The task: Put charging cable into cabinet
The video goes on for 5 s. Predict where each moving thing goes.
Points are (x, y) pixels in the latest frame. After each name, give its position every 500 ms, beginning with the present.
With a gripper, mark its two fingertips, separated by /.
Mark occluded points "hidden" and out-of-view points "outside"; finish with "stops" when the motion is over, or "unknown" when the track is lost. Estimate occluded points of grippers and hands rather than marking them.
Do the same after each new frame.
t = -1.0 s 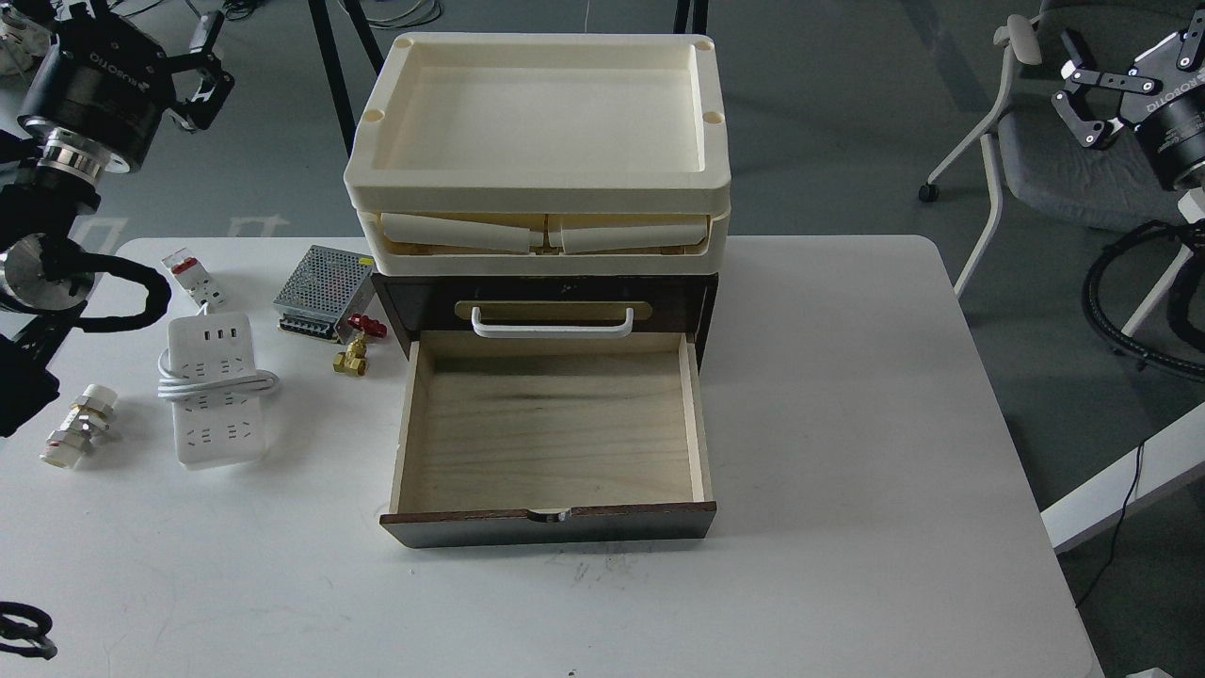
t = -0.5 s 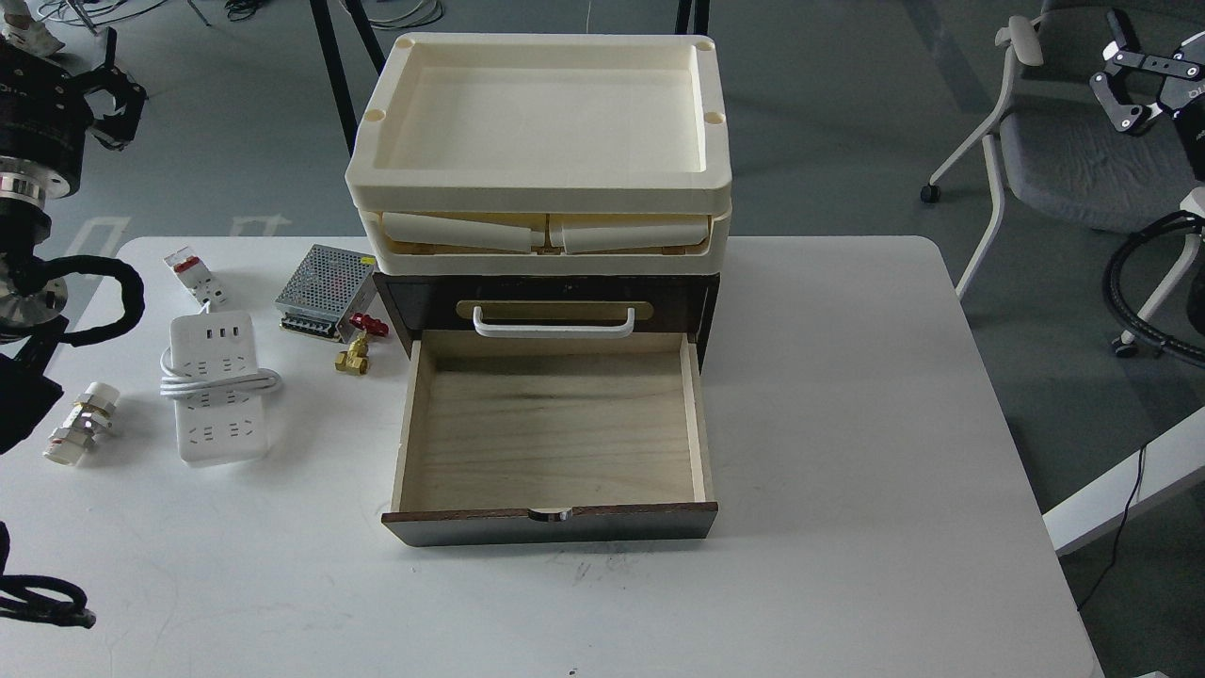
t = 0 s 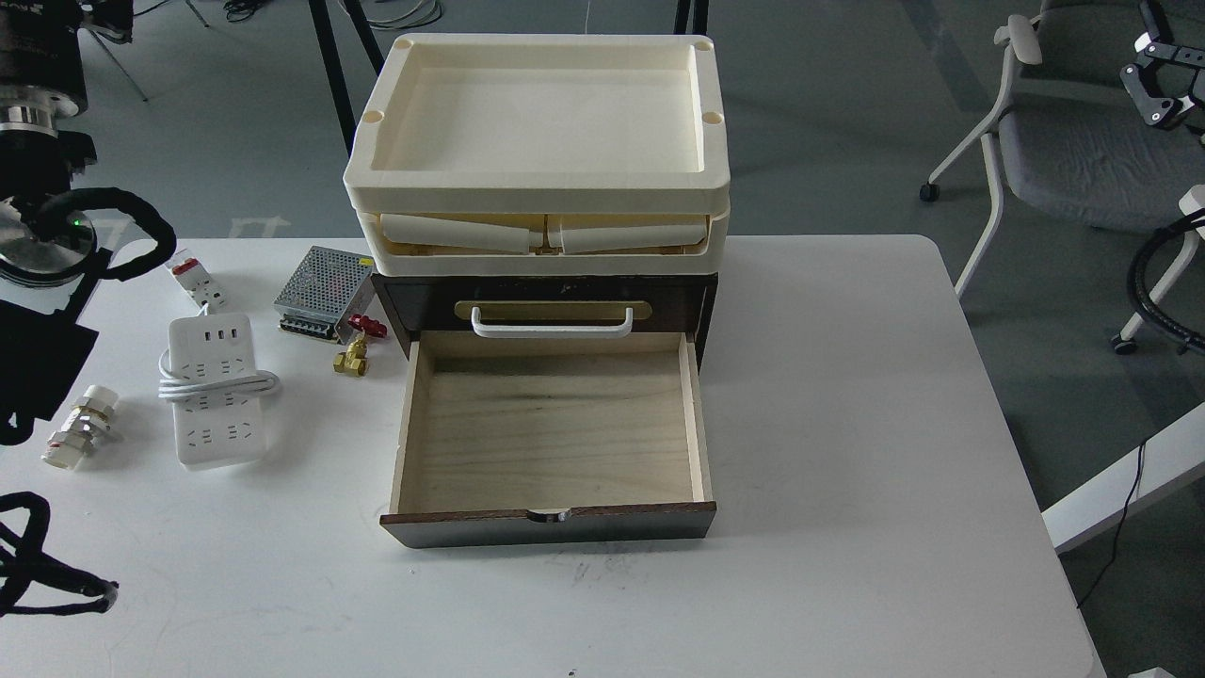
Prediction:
white power strip with wrapped cable: (217, 388) (217, 388) (217, 388) (217, 388) (217, 388) (217, 388) (218, 388) (209, 383) (131, 349) (313, 417) (483, 403)
robot's left gripper: outside outside/(238, 12) (270, 356)/(210, 312) (266, 387)/(209, 344) (259, 388)/(205, 345) (248, 388)/(204, 352) (239, 385)/(221, 369) (234, 355)/(234, 355) (120, 310)/(120, 310) (327, 356)/(327, 356) (471, 355)/(471, 355)
robot's right gripper: outside outside outside outside outside/(1203, 113) outside/(1201, 125) outside/(1199, 138) outside/(1199, 151) outside/(1200, 156) outside/(1195, 159) outside/(1202, 180)

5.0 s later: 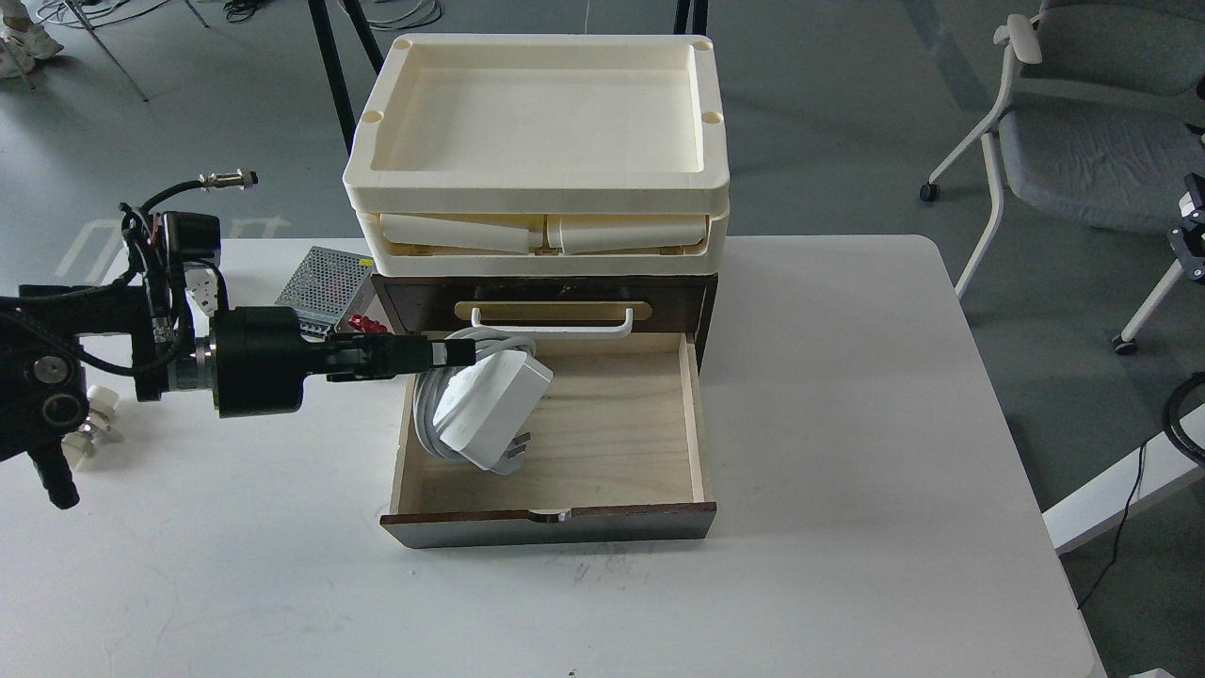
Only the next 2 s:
white power strip with wrapped cable: (482, 403) (497, 403) (530, 430) (559, 451) (578, 458)
robot's left gripper: (467, 350)/(467, 350) (479, 362)/(479, 362) (482, 375)/(480, 377) (557, 415)/(542, 432) (511, 351)/(498, 394)
robot's right gripper: outside/(1203, 177) outside/(1203, 185) outside/(1203, 189) outside/(1203, 202) outside/(1203, 216)

